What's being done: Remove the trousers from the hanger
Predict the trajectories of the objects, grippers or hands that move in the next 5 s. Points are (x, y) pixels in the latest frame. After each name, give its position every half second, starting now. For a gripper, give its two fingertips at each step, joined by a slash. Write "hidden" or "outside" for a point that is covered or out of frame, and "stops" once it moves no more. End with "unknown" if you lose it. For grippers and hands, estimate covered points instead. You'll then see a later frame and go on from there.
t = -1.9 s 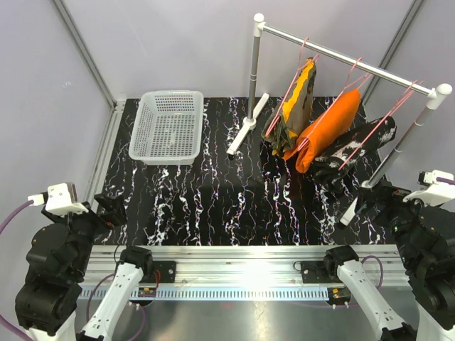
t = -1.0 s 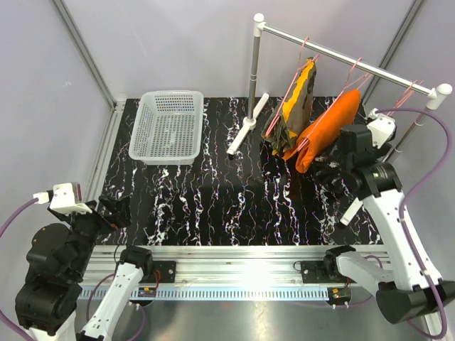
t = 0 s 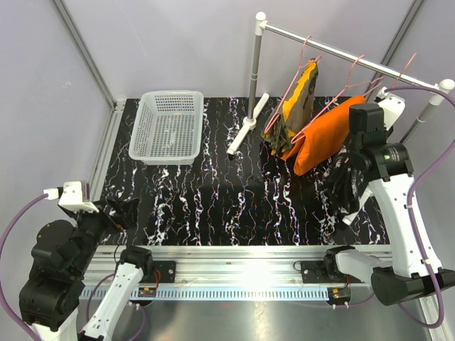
black and white trousers: (350, 162) (344, 165) (344, 176) (325, 190) (287, 163) (270, 149) (248, 157) (236, 155) (231, 150) (219, 156) (194, 141)
pink wire hanger: (380, 107) (382, 103) (380, 114) (345, 129) (303, 97) (258, 88) (236, 88) (224, 89) (216, 89) (212, 101) (215, 122)
robot's left gripper: (108, 199)/(137, 198) (135, 188)/(161, 193) (166, 165)/(183, 175) (200, 162)/(217, 179) (241, 170)/(266, 195) (248, 147)/(280, 165) (227, 146)/(252, 167) (230, 155)/(249, 170) (225, 155)/(231, 159) (212, 152)/(212, 152) (188, 134)/(188, 134)
robot's right gripper: (360, 139)/(360, 139) (364, 136)/(364, 136) (365, 153)/(365, 153) (344, 180)/(344, 180) (313, 137)/(313, 137) (277, 124)/(277, 124) (252, 124)/(252, 124) (235, 122)/(235, 122) (227, 122)/(227, 122) (225, 133)/(225, 133) (218, 143)/(218, 143)

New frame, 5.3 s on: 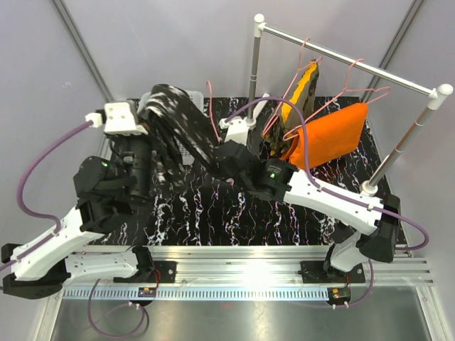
black and white trousers: (178, 129) (121, 129) (139, 123) (136, 117) (134, 115) (161, 118) (166, 119) stops
pink wire hanger: (217, 135) (231, 143) (239, 141) (244, 141) (252, 139) (278, 130) (330, 120) (374, 125) (387, 133) (395, 134) (402, 134)
robot's left gripper: (148, 108)/(148, 108) (98, 87)/(98, 87) (126, 83)/(126, 83) (120, 79)/(120, 79) (132, 80)/(132, 80) (166, 88)/(172, 89) (157, 82)/(182, 82) (154, 111)/(174, 106) (159, 122)/(178, 115) (140, 90)/(163, 79) (148, 132)/(172, 123)
robot's right gripper: (224, 159)/(224, 159) (244, 170)/(244, 170) (260, 172)/(260, 172) (272, 173)/(272, 173) (274, 174)/(274, 174) (304, 167)/(304, 167) (343, 157)/(343, 157) (392, 168)/(392, 168) (392, 174)/(392, 174) (389, 174)/(389, 174) (412, 174)/(412, 174)

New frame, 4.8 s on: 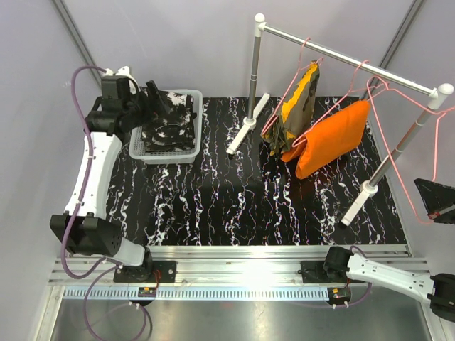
orange trousers: (331, 139) (330, 139) (330, 139) (330, 139) (330, 139) (330, 139) (329, 138) (328, 139) (312, 145) (314, 149) (313, 156)
pink wire hanger: (414, 142) (378, 117) (394, 128) (382, 128) (387, 122) (387, 119) (384, 119) (384, 122) (381, 124) (387, 127) (387, 128)
pink wire hanger: (343, 102) (343, 102) (343, 102) (343, 102) (343, 102) (343, 102) (342, 104) (342, 104) (336, 103) (341, 99) (335, 107)
robot's left gripper: (146, 119)/(169, 109) (142, 135)/(167, 128) (140, 142)/(166, 137) (141, 149)/(167, 145) (138, 157)/(163, 152) (137, 157)/(163, 152) (139, 157)/(165, 153) (141, 157)/(167, 154) (146, 157)/(171, 154) (172, 154)/(193, 160) (203, 158)/(222, 174)
robot's right gripper: (418, 178)/(418, 178) (371, 159)/(371, 159) (374, 161)/(374, 161) (358, 157)/(371, 163) (334, 134)/(364, 146) (308, 127)/(328, 137) (318, 127)/(320, 128) (313, 128)/(316, 130) (319, 129)/(319, 129) (332, 118)/(333, 118) (329, 131)/(329, 131)

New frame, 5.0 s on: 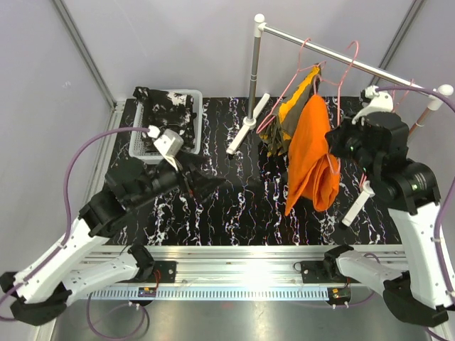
orange trousers: (313, 156) (307, 182) (306, 192) (308, 186) (307, 185) (305, 181) (302, 175) (293, 169) (270, 164) (227, 140) (159, 122)
pink wire hanger: (334, 108) (327, 139) (325, 149) (328, 146) (329, 146) (329, 144) (329, 146) (324, 149) (300, 146) (300, 157) (304, 155)
robot's left gripper: (208, 159)/(226, 177) (279, 200)/(296, 231) (300, 180)/(326, 205) (304, 182)/(321, 199) (299, 179)/(319, 200) (295, 176)/(313, 195) (305, 174)/(314, 181) (301, 170)/(302, 171) (261, 147)/(262, 147) (214, 115)/(216, 115) (131, 93)/(133, 92)
robot's right gripper: (329, 135)/(329, 135) (329, 170)/(329, 170) (328, 182)/(328, 182) (331, 180)/(331, 180) (333, 178)/(333, 178) (331, 176)/(331, 176) (331, 179)/(331, 179) (329, 181)/(329, 181) (313, 177)/(313, 177) (303, 188)/(303, 188) (314, 189)/(315, 189)

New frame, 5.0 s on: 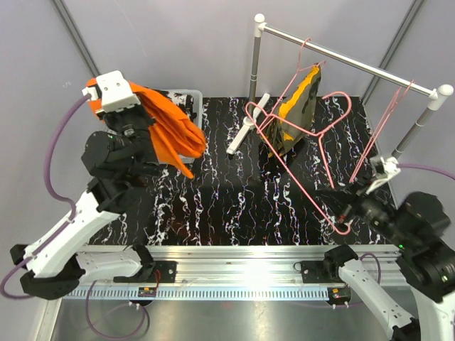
orange trousers: (155, 121) (137, 128) (166, 119) (168, 120) stops
pink wire hanger: (304, 155) (327, 162) (333, 169) (359, 153) (369, 151) (388, 145) (383, 130) (369, 111) (361, 113) (357, 115) (355, 115)
robot's left gripper: (126, 92)/(128, 92) (132, 91)/(133, 91) (162, 92)/(162, 92) (157, 90)/(180, 94) (148, 77)/(171, 75) (162, 112)/(182, 109) (147, 86)/(171, 78) (130, 122)/(156, 113) (122, 154)/(150, 148) (130, 163)/(156, 159) (130, 165)/(155, 159)
robot's right gripper: (317, 189)/(317, 189) (339, 204)/(339, 203) (344, 211)/(344, 211) (359, 198)/(359, 198) (364, 191)/(364, 191) (377, 186)/(377, 186) (371, 164)/(371, 164) (355, 135)/(355, 135) (339, 136)/(349, 140) (327, 112)/(355, 125) (279, 103)/(304, 112)

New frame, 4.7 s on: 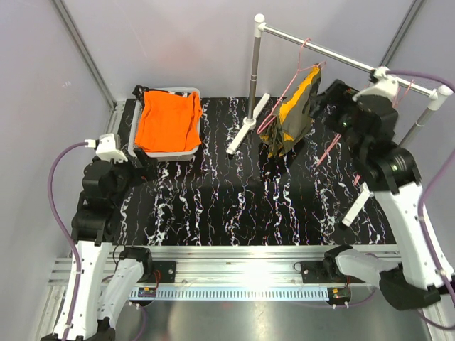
yellow and olive camouflage trousers: (292, 116) (292, 116) (292, 116) (288, 118) (287, 116) (290, 117) (278, 150) (262, 167) (257, 163) (247, 158) (222, 145)
pink wire hanger: (291, 87) (292, 87) (292, 87) (292, 87) (296, 82) (304, 84) (295, 122) (278, 141) (275, 141) (270, 143) (265, 156)
robot's left gripper: (130, 163)/(156, 159) (130, 165)/(156, 160) (130, 165)/(156, 160) (130, 165)/(156, 160) (135, 164)/(161, 161) (161, 159)/(185, 162) (236, 164)/(257, 184) (257, 169)/(278, 191) (265, 167)/(273, 173) (255, 161)/(255, 162) (227, 135)/(228, 135)
robot's right gripper: (312, 99)/(339, 111) (268, 101)/(292, 108) (279, 107)/(288, 109) (284, 113)/(284, 113) (291, 105)/(291, 105) (300, 102)/(300, 102) (291, 152)/(291, 152) (280, 165)/(280, 165) (276, 168)/(276, 168) (273, 167)/(273, 167) (261, 174)/(261, 174)

